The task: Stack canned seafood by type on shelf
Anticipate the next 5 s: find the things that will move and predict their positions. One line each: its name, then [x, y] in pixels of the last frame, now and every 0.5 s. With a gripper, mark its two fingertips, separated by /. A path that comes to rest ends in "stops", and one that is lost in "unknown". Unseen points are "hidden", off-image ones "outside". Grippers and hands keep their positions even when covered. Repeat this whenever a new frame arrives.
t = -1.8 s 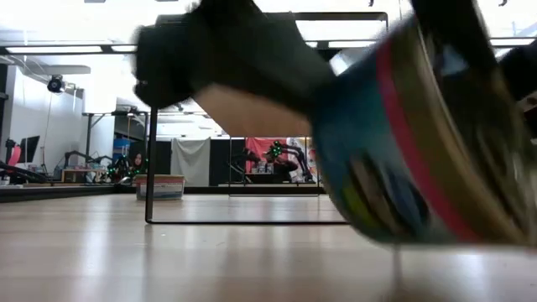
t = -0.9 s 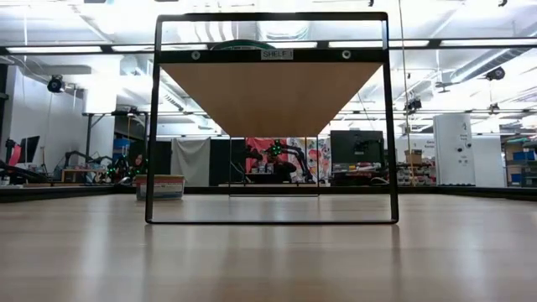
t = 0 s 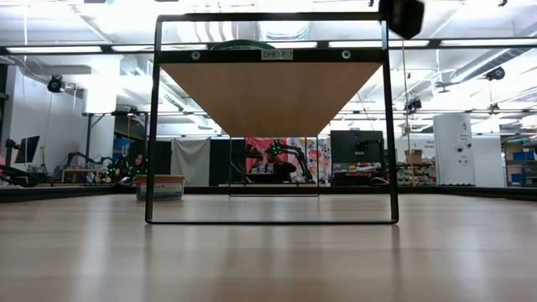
blue and pink seafood can: hidden [228, 3] [232, 32] [237, 39] [237, 39] [237, 39] [237, 39] [239, 39] stops
robot's left gripper: outside [226, 11]/outside [224, 38]/[230, 16] [229, 47]/[236, 24] [229, 50]/[237, 24] [228, 53]/[238, 19] [228, 52]/[238, 18] [229, 51]/[239, 19] [229, 51]/[239, 19] [228, 52]/[239, 20] [226, 56]/[239, 24]
robot's right gripper: [341, 8]/[341, 8] [321, 39]/[321, 39] [320, 42]/[320, 42] [321, 42]/[321, 42] stops

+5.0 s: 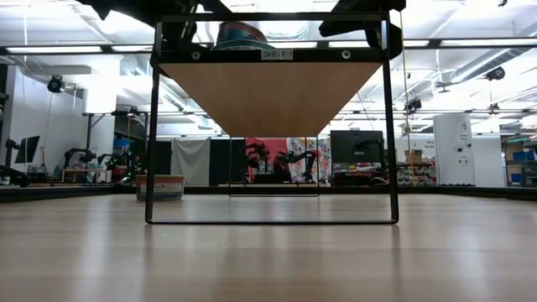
robot's left gripper: [226, 56]/[239, 24] [228, 51]/[239, 19] [233, 51]/[245, 18] [228, 55]/[242, 22] [228, 55]/[242, 22] [229, 55]/[242, 22] [229, 55]/[243, 21] [228, 52]/[244, 11] stops

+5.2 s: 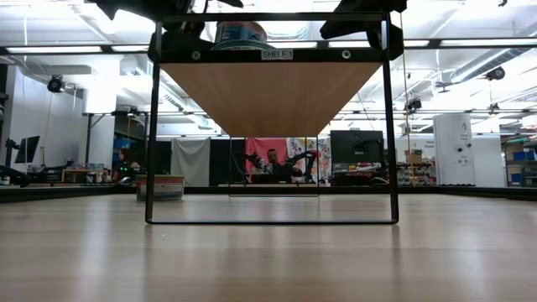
robot's left gripper: [225, 49]/[241, 8] [224, 47]/[241, 5] [226, 41]/[242, 1] [219, 46]/[238, 7] [218, 45]/[238, 7] [229, 49]/[246, 11] [225, 51]/[243, 13] [232, 51]/[248, 12] [236, 52]/[250, 11] stops

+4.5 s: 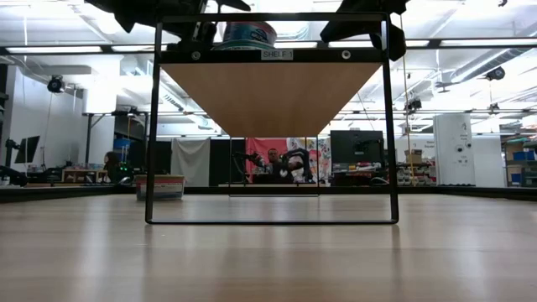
robot's right gripper: [322, 52]/[322, 52] [322, 52]/[322, 52] [322, 52]/[322, 52] [322, 52]/[322, 52] [321, 52]/[322, 52] [319, 48]/[319, 48] [269, 34]/[269, 34] [263, 45]/[263, 45] stops

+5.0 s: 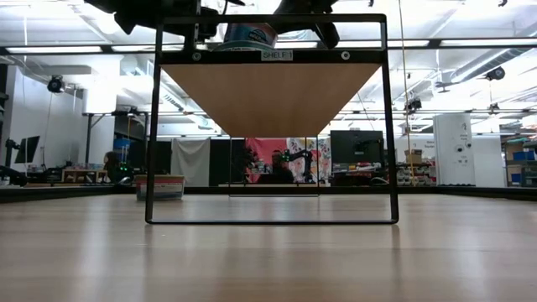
robot's left gripper: [236, 58]/[244, 12] [236, 55]/[241, 8] [235, 49]/[239, 1] [234, 49]/[238, 1] [233, 53]/outside [230, 48]/outside [230, 44]/outside [224, 49]/outside [226, 45]/outside stops
robot's right gripper: [265, 47]/[265, 47] [265, 48]/[265, 48] [265, 47]/[265, 47] [265, 47]/[265, 47] [264, 47]/[265, 47] [265, 46]/[265, 46] [265, 44]/[265, 44] [263, 41]/[264, 41] [252, 19]/[252, 19] [249, 30]/[249, 30] [239, 38]/[239, 38]

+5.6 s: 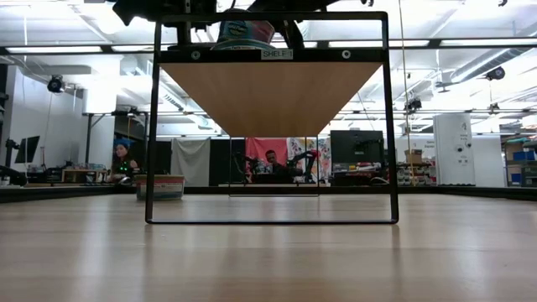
robot's left gripper: [225, 47]/outside [223, 50]/outside [224, 53]/outside [224, 53]/outside [217, 44]/outside [214, 23]/outside [199, 7]/outside outside [214, 3]/[214, 3] [233, 52]/[233, 52] [239, 68]/[239, 68]
robot's right gripper: [236, 35]/[236, 35] [237, 38]/[237, 38] [238, 40]/[238, 40] [237, 26]/[237, 26] [238, 27]/[238, 27] [240, 24]/[240, 24] outside [266, 36]/[266, 36] [290, 12]/[290, 12] [295, 11]/[295, 11] [295, 11]/[295, 11]

